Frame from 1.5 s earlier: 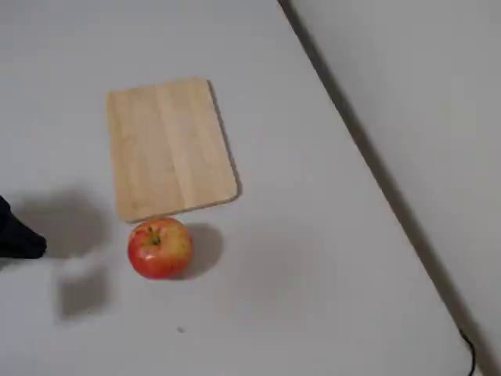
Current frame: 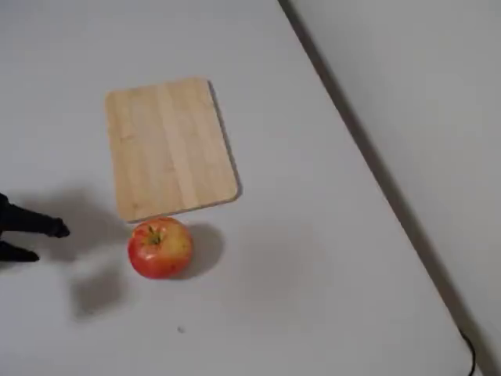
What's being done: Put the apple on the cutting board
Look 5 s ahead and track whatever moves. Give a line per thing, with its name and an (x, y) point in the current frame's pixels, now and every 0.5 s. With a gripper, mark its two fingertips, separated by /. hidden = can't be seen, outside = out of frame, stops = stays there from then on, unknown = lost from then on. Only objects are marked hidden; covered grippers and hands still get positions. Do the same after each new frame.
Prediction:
red and yellow apple: (160, 248) (160, 248) (160, 248) (160, 248) (152, 203) (141, 148) (141, 123) (147, 120) (152, 117) stops
black robot gripper: (69, 233)/(39, 258) (92, 156)/(50, 239) (140, 185)/(84, 251) (196, 240)/(124, 269) (196, 203)/(126, 226) (182, 143)/(118, 169) (182, 108)/(121, 145) (191, 89)/(132, 143) (189, 77)/(134, 146) (142, 90)/(102, 168) (96, 104)/(70, 191)

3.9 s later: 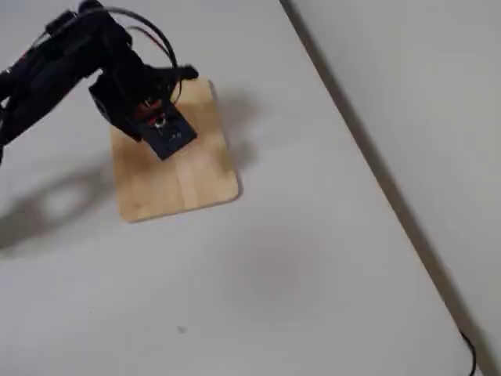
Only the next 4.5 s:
black robot gripper: (198, 74)/(140, 141) (152, 88)/(108, 164) (105, 101)/(76, 186) (75, 149)/(59, 208) (56, 219)/(52, 230) (55, 221)/(52, 232) stops

